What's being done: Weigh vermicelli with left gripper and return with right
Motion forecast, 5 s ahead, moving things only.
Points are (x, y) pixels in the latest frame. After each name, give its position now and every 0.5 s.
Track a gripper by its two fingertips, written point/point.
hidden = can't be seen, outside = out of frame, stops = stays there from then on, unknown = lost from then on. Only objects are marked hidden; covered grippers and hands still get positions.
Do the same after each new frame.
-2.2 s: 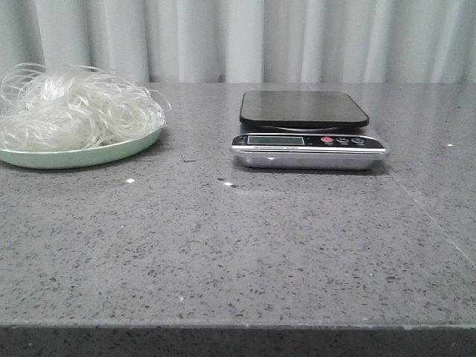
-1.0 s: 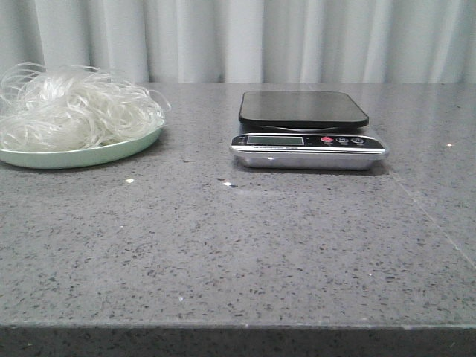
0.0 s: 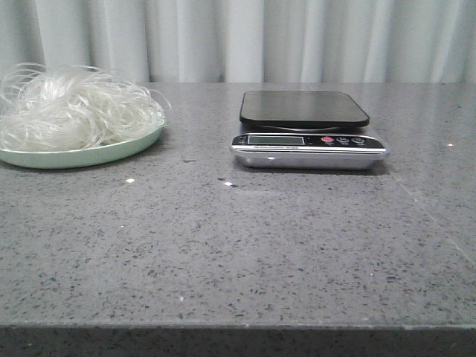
white vermicelli bundle: (78, 112) (78, 112) (79, 113) (79, 114) (80, 116) hidden hidden (301, 60) (305, 79) stops
left gripper: outside outside outside outside (91, 111)/(59, 106) outside outside (313, 53)/(286, 49) (317, 60)/(286, 57) outside outside

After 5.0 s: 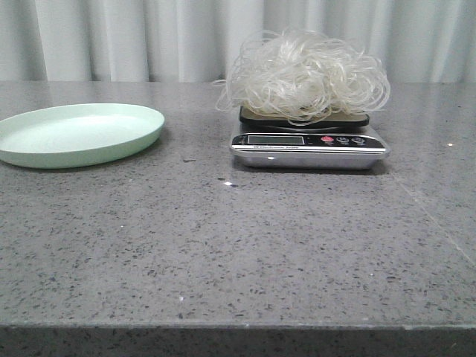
white vermicelli bundle: (306, 78) (306, 78) (306, 78) (306, 78) (306, 78) (306, 78) (306, 78) (306, 82) (304, 81) (296, 35) (205, 1)
right gripper: outside outside outside outside outside outside outside (276, 71)/(332, 67) (286, 69)/(318, 66) outside outside

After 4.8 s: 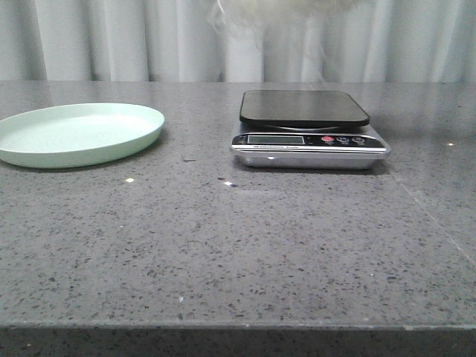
white vermicelli bundle: (290, 2) (90, 0) (82, 105) (82, 109) stops
right gripper: outside outside (65, 84)/(95, 78) (56, 67)/(105, 65) (49, 53)/(113, 55) outside outside outside outside outside outside

